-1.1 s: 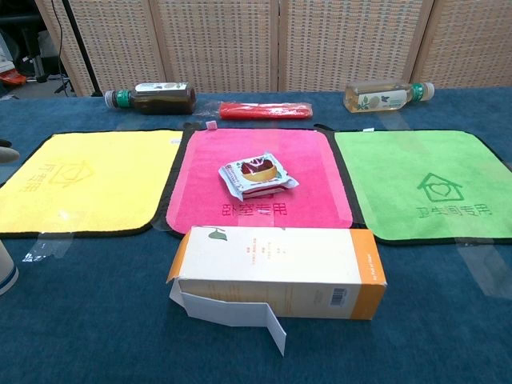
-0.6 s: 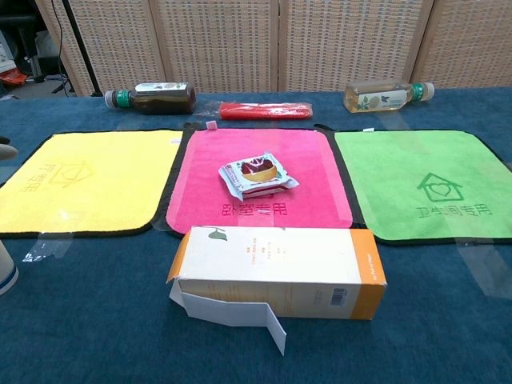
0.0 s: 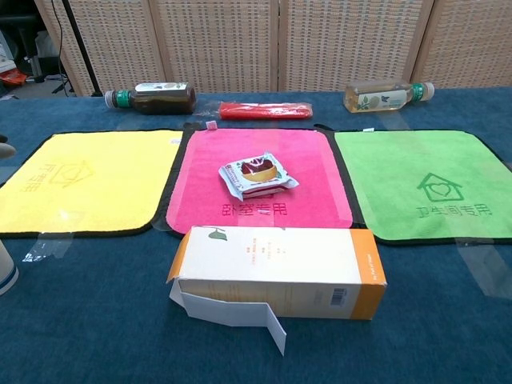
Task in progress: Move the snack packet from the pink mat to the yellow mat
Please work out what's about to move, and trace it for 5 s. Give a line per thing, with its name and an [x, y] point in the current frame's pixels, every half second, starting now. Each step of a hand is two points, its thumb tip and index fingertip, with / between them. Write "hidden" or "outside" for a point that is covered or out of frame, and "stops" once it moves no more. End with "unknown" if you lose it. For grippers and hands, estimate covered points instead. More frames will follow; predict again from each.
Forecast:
white snack packet: [258, 176] [258, 176] [258, 176] [258, 176] [258, 176] [258, 176] [258, 176] [252, 175] [220, 171] [178, 168] [130, 163]
five-fingered robot hand: [0, 196]/[15, 151] [0, 195]/[14, 150] [0, 193]/[30, 150] [0, 146]/[85, 110] [107, 139]/[181, 111] [223, 134]/[273, 133] [274, 169]/[315, 168] [264, 181]/[302, 183] [230, 182]/[267, 181] [184, 175]/[223, 174] [133, 173]/[173, 173]

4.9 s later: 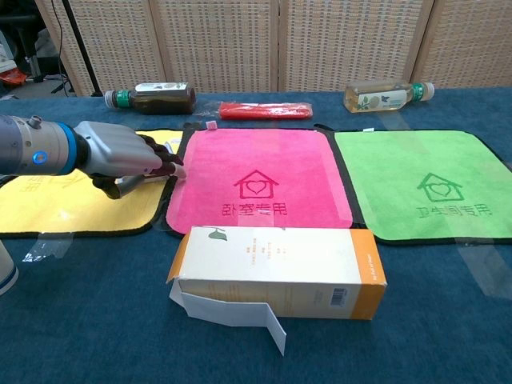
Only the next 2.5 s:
white snack packet: [140, 164] [94, 158] [72, 157] [76, 160] stops
five-fingered robot hand: [144, 176]/[184, 176] [87, 166]/[128, 163] [69, 166]/[114, 140] [110, 172]/[166, 93] [0, 168]/[42, 102] outside

